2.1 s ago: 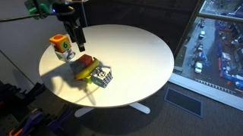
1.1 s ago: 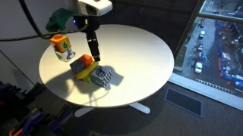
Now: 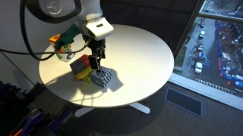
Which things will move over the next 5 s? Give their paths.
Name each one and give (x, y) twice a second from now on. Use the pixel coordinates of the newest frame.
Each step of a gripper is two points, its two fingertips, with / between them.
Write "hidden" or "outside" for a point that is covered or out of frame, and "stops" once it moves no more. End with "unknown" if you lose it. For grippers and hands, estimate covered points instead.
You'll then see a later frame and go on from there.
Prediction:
blue patterned soft cube with number 4: (102, 77) (102, 77) (102, 77) (102, 77) (102, 77) (102, 77) (102, 75) (103, 72) (103, 65) (99, 54) (91, 44)
gripper: (99, 72)/(103, 59) (100, 74)/(105, 61) (100, 76)/(106, 64) (102, 76)/(108, 65) (101, 79)/(107, 67) (101, 80)/(106, 69) (103, 77)/(106, 71) (104, 71)/(105, 69) (105, 63)/(106, 61) (103, 50)/(103, 48) (93, 40)/(92, 39)

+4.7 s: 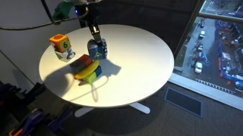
blue patterned soft cube with number 4: (98, 49) (88, 42) (79, 38) (76, 37) (77, 36) (77, 36) (77, 36) (75, 33) (69, 28) (61, 25) (55, 24)
gripper: (100, 46)/(100, 45) (90, 38)/(89, 37) (80, 33)/(78, 33) (78, 31)/(76, 31) (78, 31)/(76, 30) (78, 31)/(76, 30) (78, 30)/(76, 30) (77, 27)/(75, 27) (70, 22)/(68, 22) (62, 18)/(60, 18) (56, 17)/(53, 17)

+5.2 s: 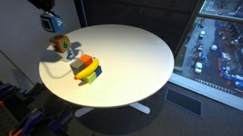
blue patterned soft cube with number 4: (53, 23) (51, 24) (51, 25) (52, 27) (53, 28) (54, 28) (54, 28) (54, 29) (54, 30) (54, 31) (54, 32)
gripper: (54, 17)/(52, 17) (53, 18)/(51, 19) (52, 20)/(50, 20) (53, 22)/(52, 22) (55, 23)/(53, 23) (55, 23)/(53, 23) (55, 23)/(53, 23) (55, 23)/(53, 23) (55, 24)/(53, 24) (56, 26)/(54, 26) (56, 27)/(54, 27)

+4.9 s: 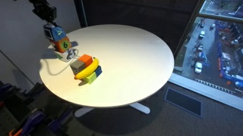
gripper: (56, 27)/(54, 27) (56, 27)/(54, 27) (57, 27)/(55, 27) (60, 26)/(51, 26) (61, 24)/(49, 25) (59, 20)/(47, 21) (55, 13)/(43, 14) (53, 6)/(41, 6) (52, 2)/(40, 3) (38, 2)/(27, 1) (28, 2)/(16, 0)

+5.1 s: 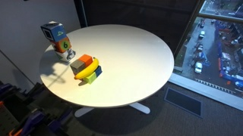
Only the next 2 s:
gripper: (27, 1)/outside outside outside stops

